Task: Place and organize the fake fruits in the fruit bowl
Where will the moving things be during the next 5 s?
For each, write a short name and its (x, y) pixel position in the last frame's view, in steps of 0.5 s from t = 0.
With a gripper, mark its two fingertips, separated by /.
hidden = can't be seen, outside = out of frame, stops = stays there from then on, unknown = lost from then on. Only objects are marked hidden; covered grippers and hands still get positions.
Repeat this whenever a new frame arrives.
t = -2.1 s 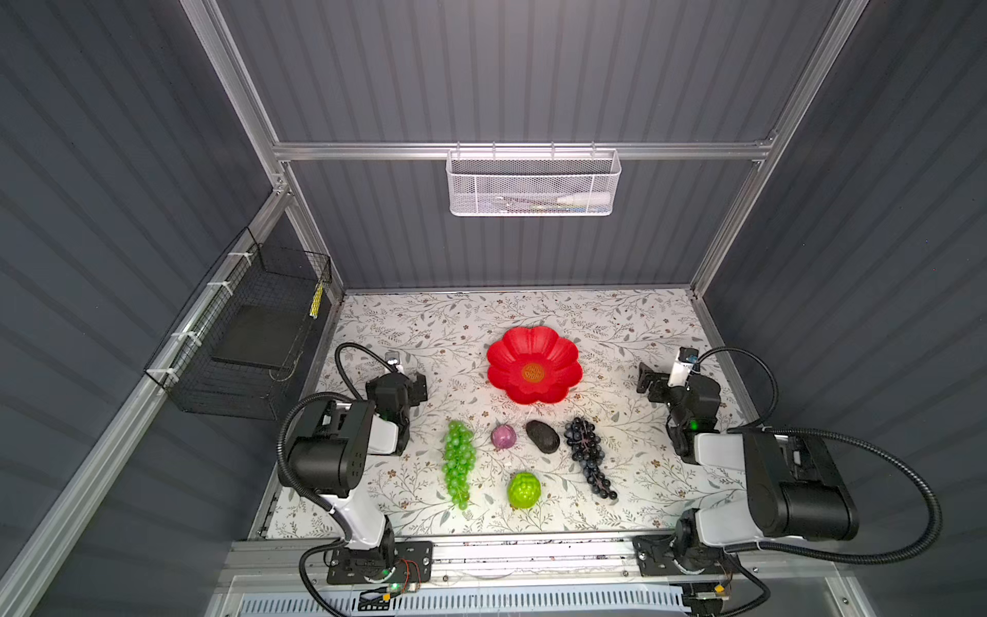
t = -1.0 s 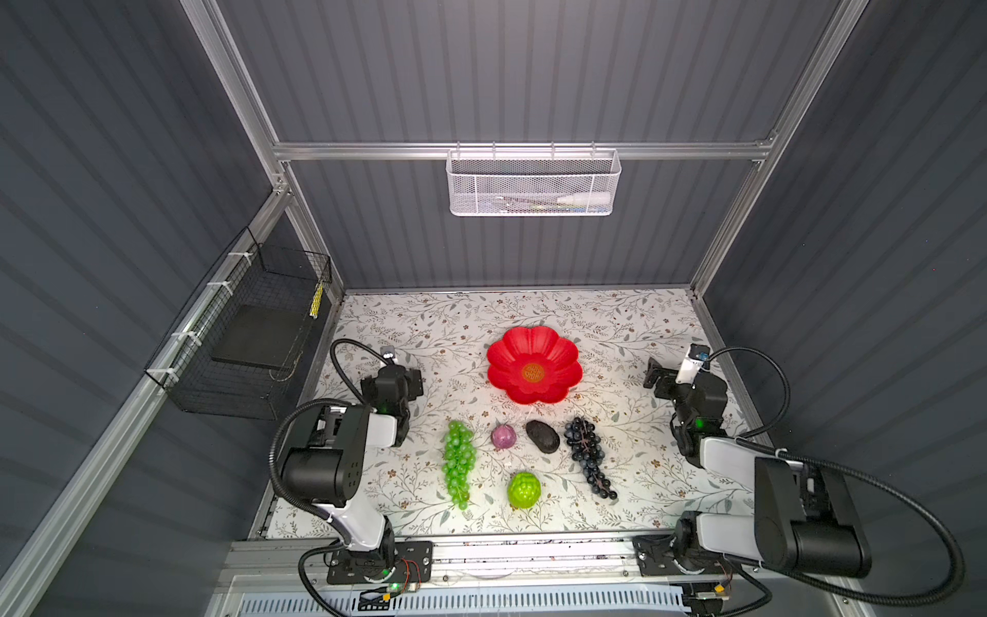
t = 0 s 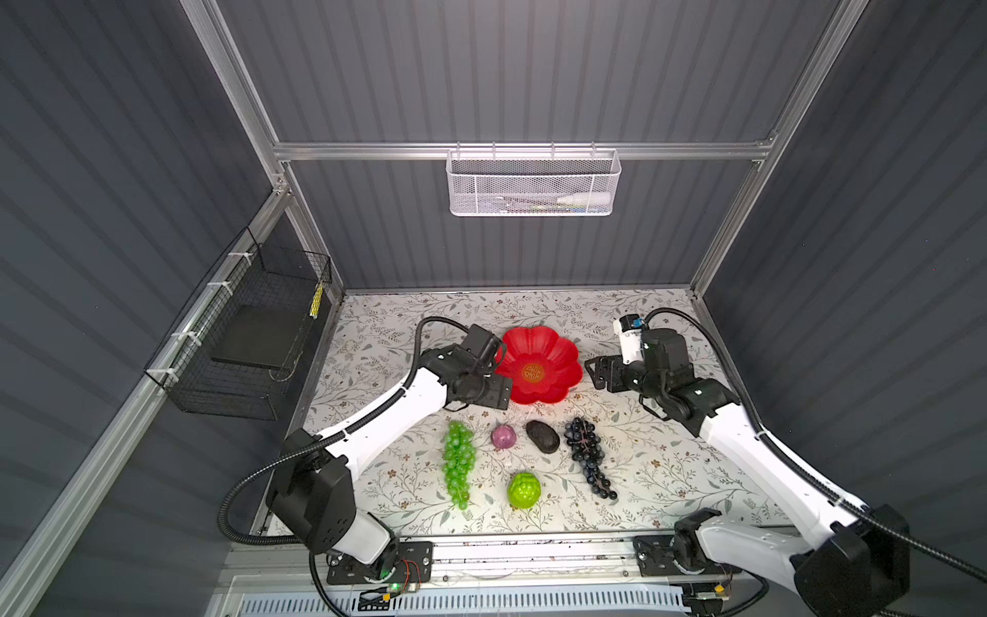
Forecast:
small purple round fruit: (503, 437) (503, 437) (503, 437) (501, 433) (496, 400) (522, 353) stops
robot's left gripper: (471, 390)/(506, 396) (487, 425)/(520, 434) (493, 435)/(517, 441) (496, 435)/(515, 440) (488, 396)/(507, 397) (515, 355)/(533, 357) (519, 356)/(535, 357) (515, 356)/(542, 358) (500, 331)/(533, 334) (467, 372)/(502, 373) (458, 373)/(494, 373)
robot's right gripper: (586, 364)/(615, 361) (570, 367)/(597, 363) (566, 368)/(591, 365) (564, 371)/(589, 367) (566, 370)/(592, 367) (563, 375)/(587, 372) (566, 385)/(590, 381) (565, 389)/(589, 386) (557, 411)/(582, 402) (534, 441)/(558, 424) (532, 446)/(550, 432)

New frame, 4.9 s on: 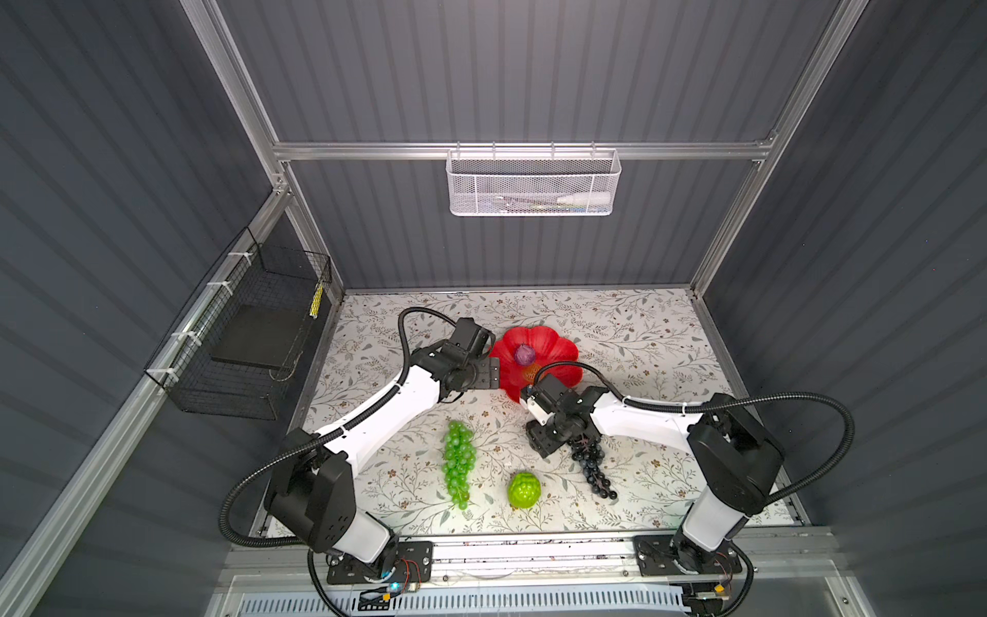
dark avocado: (541, 437) (540, 432) (552, 400) (555, 356) (549, 358) stops
bumpy green round fruit: (524, 491) (524, 491) (524, 491) (524, 491) (524, 491) (524, 491) (524, 491) (524, 491) (524, 491) (524, 491) (521, 466)
robot's left gripper: (459, 374)/(494, 374) (455, 373)/(491, 372) (442, 371)/(479, 367) (440, 374)/(478, 371) (439, 378)/(477, 375) (441, 379)/(479, 376) (454, 393)/(493, 393) (498, 449)/(534, 464) (507, 485)/(544, 502) (515, 491)/(541, 501) (513, 485)/(537, 495)
robot's right gripper: (532, 446)/(551, 432) (532, 441)/(548, 429) (543, 407)/(560, 396) (544, 362)/(562, 357) (538, 365)/(554, 360) (535, 364)/(553, 359) (536, 351)/(559, 344) (548, 361)/(573, 356) stops

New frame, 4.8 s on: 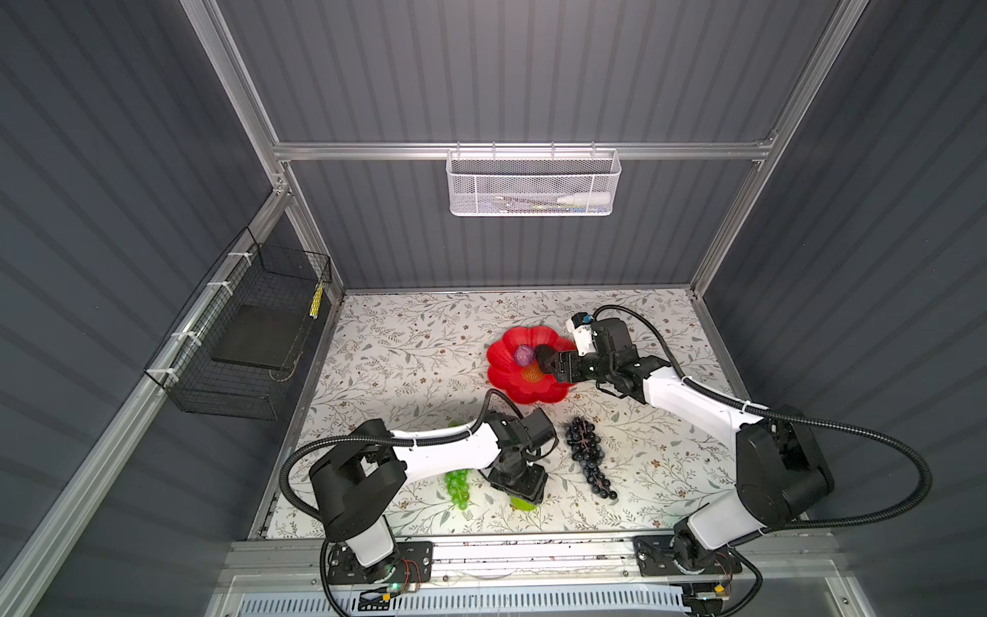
bumpy green round fruit: (524, 492) (517, 427) (529, 378) stops
robot's left gripper: (516, 492)/(539, 502) (509, 429)/(534, 433) (515, 375)/(539, 381) (514, 377)/(536, 382) (519, 371)/(542, 376) (519, 371)/(546, 377) (518, 371)/(548, 378) (502, 352)/(535, 359) (461, 408)/(490, 410) (455, 398)/(485, 398) (455, 398)/(486, 398)
robot's right gripper: (546, 364)/(569, 361) (551, 361)/(575, 357) (564, 358)/(590, 355) (572, 377)/(598, 374) (573, 381)/(599, 378) (575, 381)/(603, 376) (575, 381)/(603, 376) (569, 370)/(596, 365) (558, 385)/(577, 381) (577, 421)/(594, 419) (580, 426)/(590, 425)

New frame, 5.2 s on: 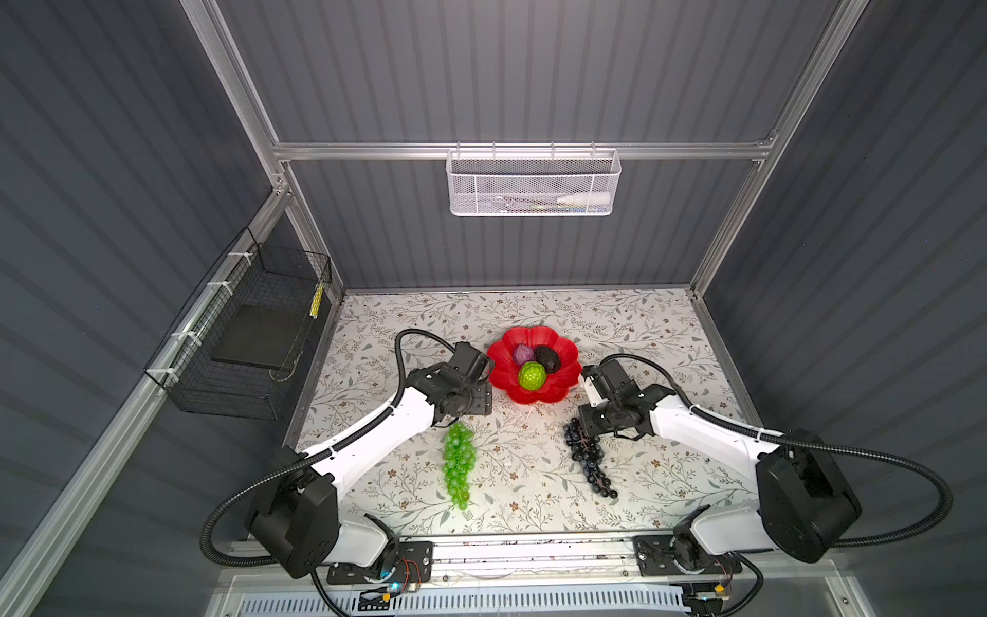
black grape bunch: (588, 453) (590, 451) (587, 426) (579, 379) (551, 373) (542, 372) (550, 375) stops
robot's left gripper: (456, 399)/(486, 399) (452, 396)/(484, 397) (450, 396)/(482, 396) (449, 394)/(481, 395) (447, 392)/(480, 393) (445, 390)/(478, 390) (446, 391)/(479, 391) (446, 392)/(479, 392) (447, 393)/(479, 393) (450, 415)/(482, 412) (442, 425)/(472, 422)
robot's right gripper: (581, 423)/(586, 422) (592, 415)/(593, 414) (599, 397)/(600, 397) (587, 345)/(589, 345) (557, 346)/(558, 346) (546, 347)/(548, 346) (562, 353)/(563, 353) (563, 352)/(565, 351) (554, 342)/(555, 341) (549, 335)/(556, 333) (549, 333)/(568, 327)

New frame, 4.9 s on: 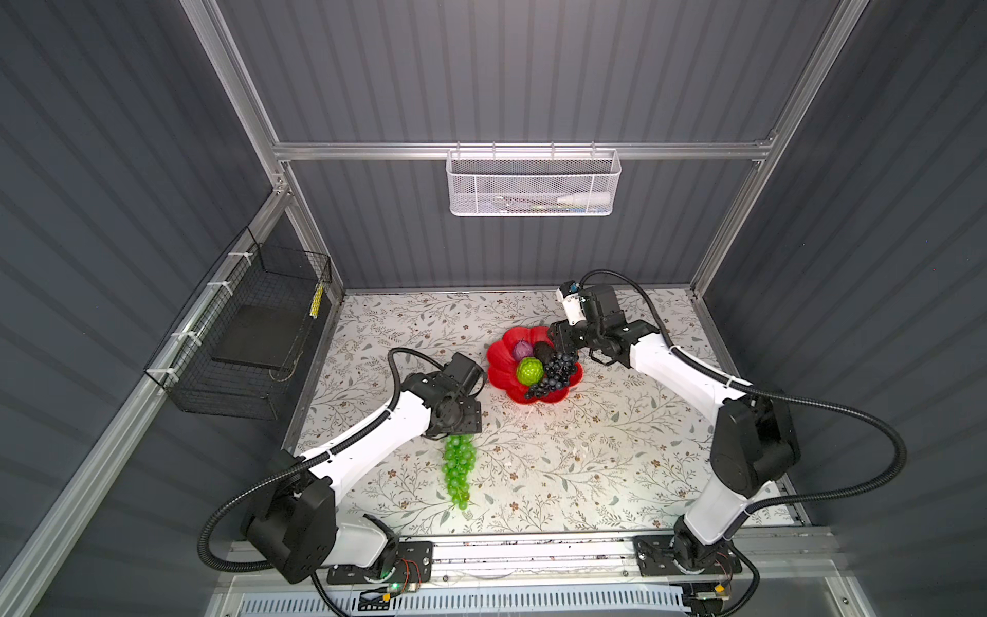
green grape bunch: (458, 461) (458, 461) (458, 461) (458, 461) (458, 461) (458, 461) (458, 461) (459, 462) (460, 462) (461, 456) (485, 412)
robot's left gripper: (444, 426)/(474, 423) (446, 419)/(473, 417) (448, 414)/(474, 411) (449, 413)/(475, 409) (448, 412)/(474, 408) (440, 418)/(467, 413) (449, 424)/(472, 421) (462, 425)/(468, 424) (466, 420)/(466, 420) (468, 415)/(469, 415) (482, 385)/(482, 385)
robot's right gripper: (547, 334)/(566, 328) (565, 354)/(580, 352) (579, 348)/(589, 348) (566, 344)/(575, 344) (559, 343)/(568, 343) (561, 330)/(579, 329) (560, 353)/(579, 350) stops

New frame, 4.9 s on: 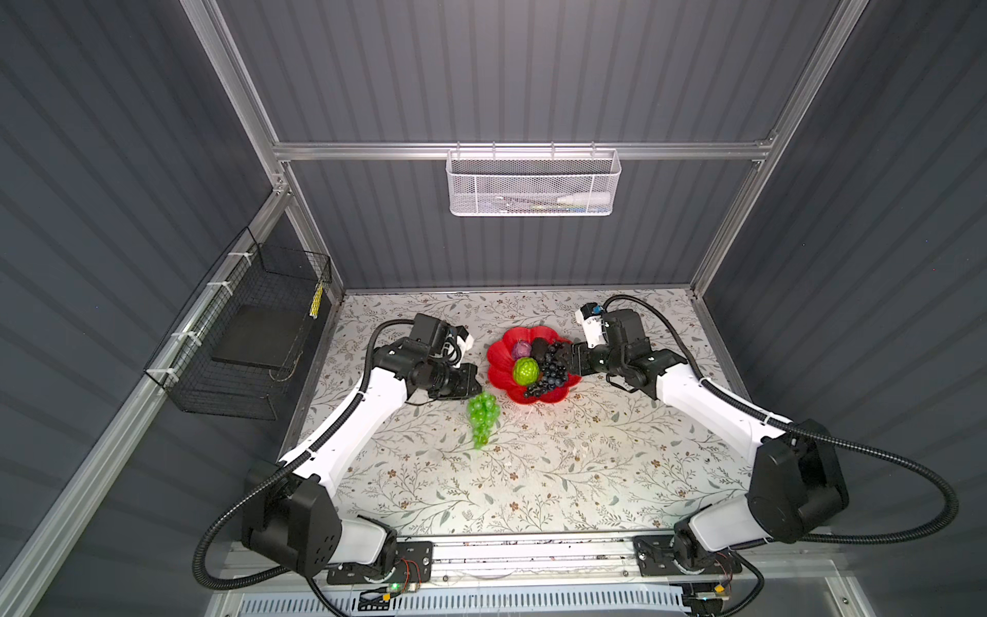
green grape bunch: (483, 418) (502, 373) (540, 372) (550, 365) (544, 372) (528, 375) (519, 376) stops
robot's left gripper: (480, 390)/(481, 390) (507, 346)/(508, 346) (544, 339)/(545, 339) (553, 336)/(554, 336) (547, 347)/(548, 347) (524, 350)/(525, 350) (511, 356)/(512, 356) (502, 353)/(502, 353) (510, 343)/(510, 343) (508, 345)/(517, 342) (483, 335)/(512, 332)
robot's right gripper: (557, 355)/(576, 352) (557, 352)/(575, 349) (570, 350)/(588, 347) (576, 354)/(594, 352) (575, 354)/(594, 352) (564, 354)/(581, 353) (547, 360)/(563, 356) (532, 373)/(544, 370) (521, 383)/(532, 379) (516, 393)/(527, 389) (520, 381)/(533, 375)

